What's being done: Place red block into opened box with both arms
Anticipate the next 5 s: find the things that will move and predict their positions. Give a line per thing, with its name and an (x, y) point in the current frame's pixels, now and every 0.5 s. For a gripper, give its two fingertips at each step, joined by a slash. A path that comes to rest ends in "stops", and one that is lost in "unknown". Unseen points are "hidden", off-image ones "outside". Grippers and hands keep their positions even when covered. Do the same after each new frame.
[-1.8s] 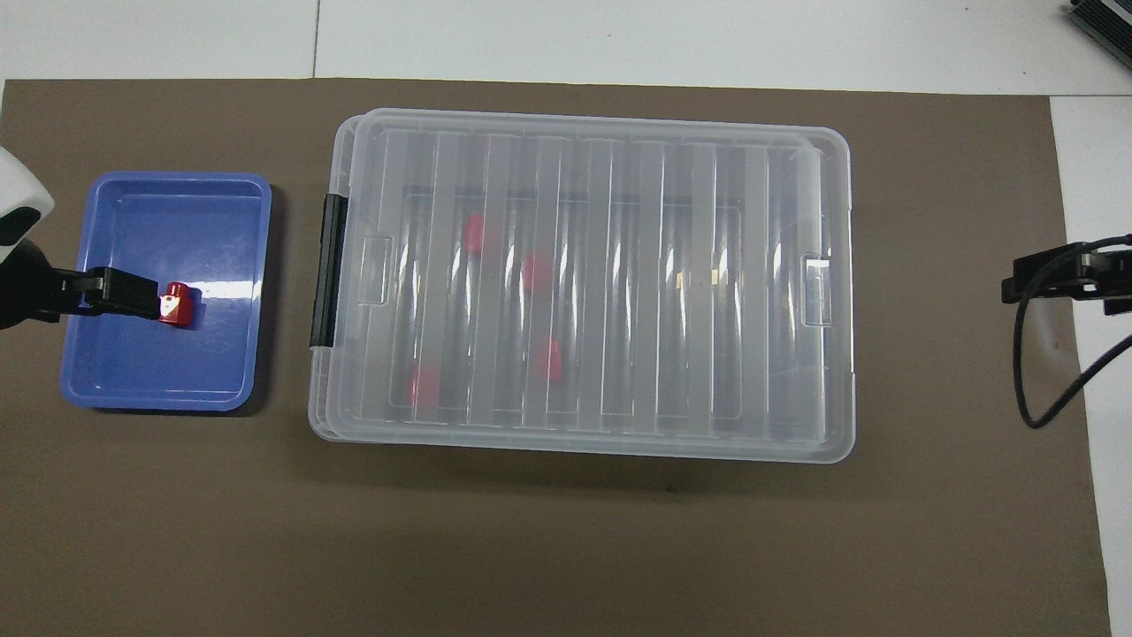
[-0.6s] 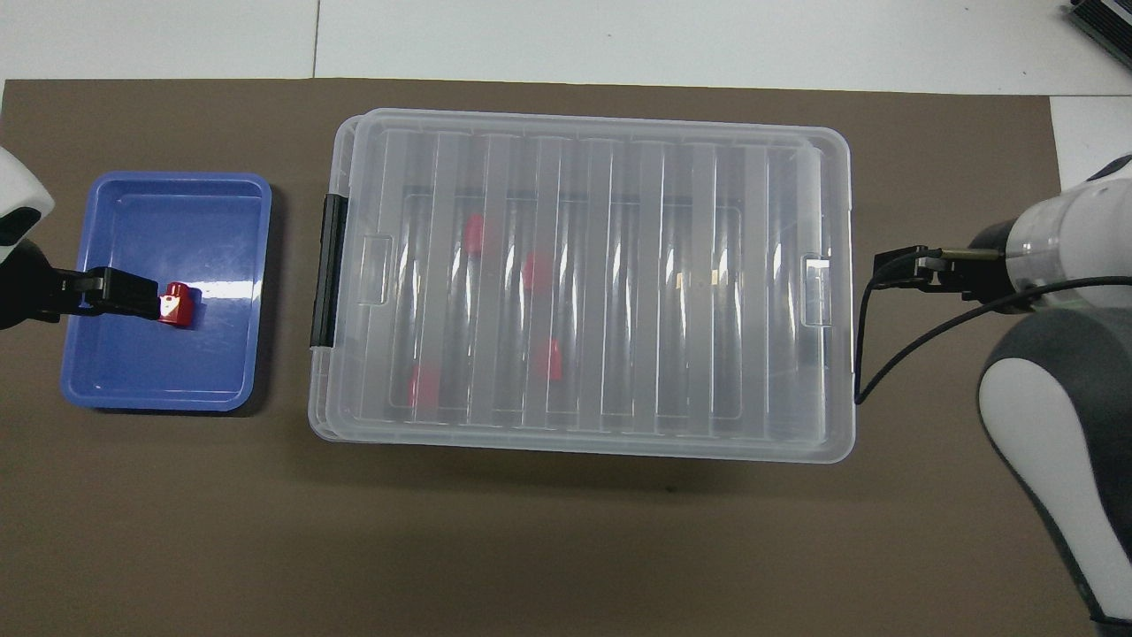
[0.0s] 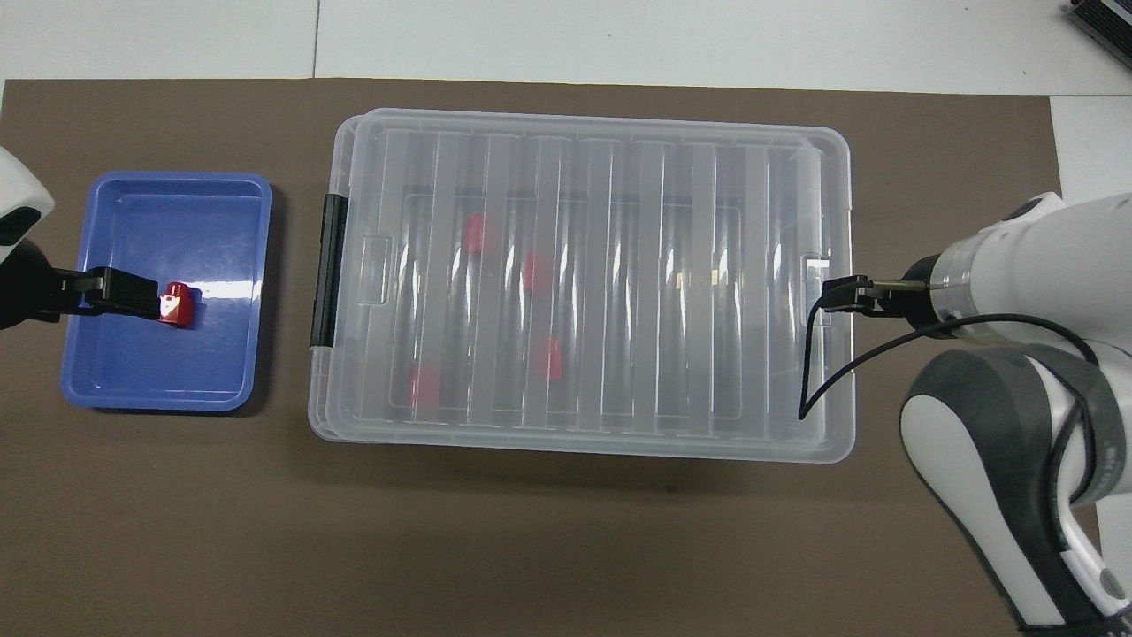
clear ribbed plastic lid: (592, 285) (592, 285) (604, 285) (660, 286) (721, 289) (775, 292) stops
robot's left gripper: (148, 306)/(53, 309) (148, 306)/(53, 309) (148, 306)/(53, 309) (148, 306)/(53, 309) (148, 306)/(53, 309) (148, 306)/(53, 309) (148, 306)/(53, 309) (148, 306)/(53, 309) (144, 304)/(48, 310) (115, 265)/(30, 266) (188, 270)/(121, 265)
robot's right gripper: (902, 326)/(826, 317) (899, 343)/(826, 333) (907, 351)/(835, 341) (973, 352)/(900, 344) (1055, 359)/(982, 357) (1084, 361)/(1009, 362) (1093, 363)/(1017, 363) (1103, 358)/(1024, 357) (1067, 346)/(981, 333) (1115, 307)/(1018, 280) (1124, 307)/(1023, 280)

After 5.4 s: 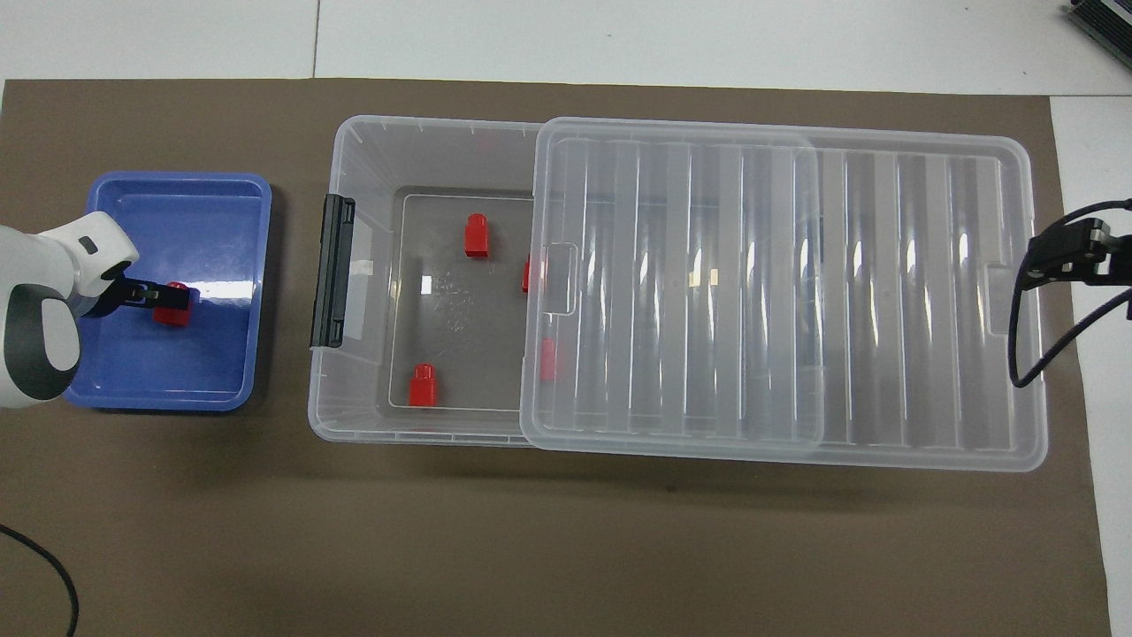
red block: (175, 304) (175, 304) (172, 299) (185, 283) (320, 286) hidden hidden hidden hidden hidden (462, 311)
robot's left gripper: (178, 297)/(113, 290) (182, 306)/(129, 302) (192, 294)/(170, 298) (221, 257)/(197, 274) (439, 270)/(416, 286) (455, 301)/(433, 311) (469, 308)/(448, 316) (470, 305)/(447, 314) (477, 302)/(439, 316) (463, 316)/(417, 335) (331, 348)/(230, 370)
robot's right gripper: (1127, 310)/(1026, 282) (1125, 310)/(1024, 282) (1125, 310)/(1024, 282) (1125, 310)/(1024, 282) (1125, 310)/(1024, 282) (1125, 310)/(1024, 282) (1125, 310)/(1024, 282) (1125, 310)/(1024, 282) outside/(1044, 281) (1111, 305)/(1095, 298) (1080, 307)/(1079, 307)

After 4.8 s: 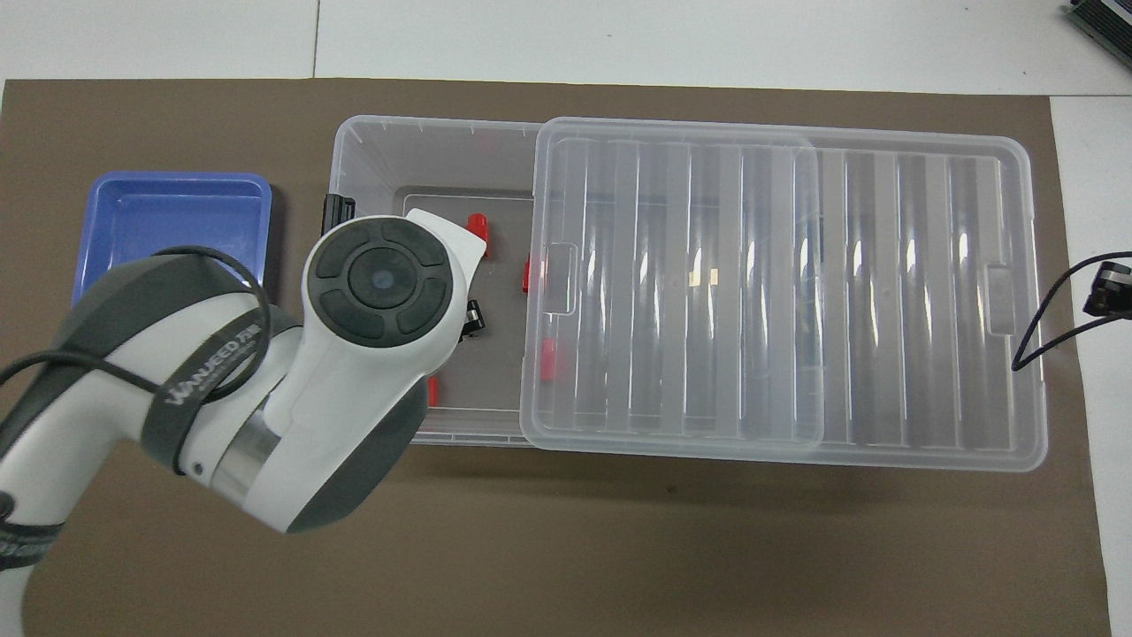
clear ribbed plastic lid: (784, 292) (784, 292) (757, 290) (663, 286) (589, 285) stops
robot's left gripper: (439, 336)/(367, 361) (118, 382)/outside (23, 399)/outside (43, 387)/outside (65, 391)/outside (91, 395)/outside (135, 326)/(43, 321) (149, 293)/(54, 285) (169, 283)/(70, 282) (163, 283)/(63, 283) (155, 283)/(54, 284)
robot's right gripper: (1091, 307)/(1090, 307) (1059, 302)/(1059, 301) (979, 291)/(978, 290) (876, 288)/(875, 288) (852, 288)/(851, 287) (872, 279)/(871, 279) (913, 290)/(909, 289) (1029, 317)/(958, 292) (1107, 300)/(1016, 265) (1100, 295)/(1006, 269) (1094, 303)/(999, 279)

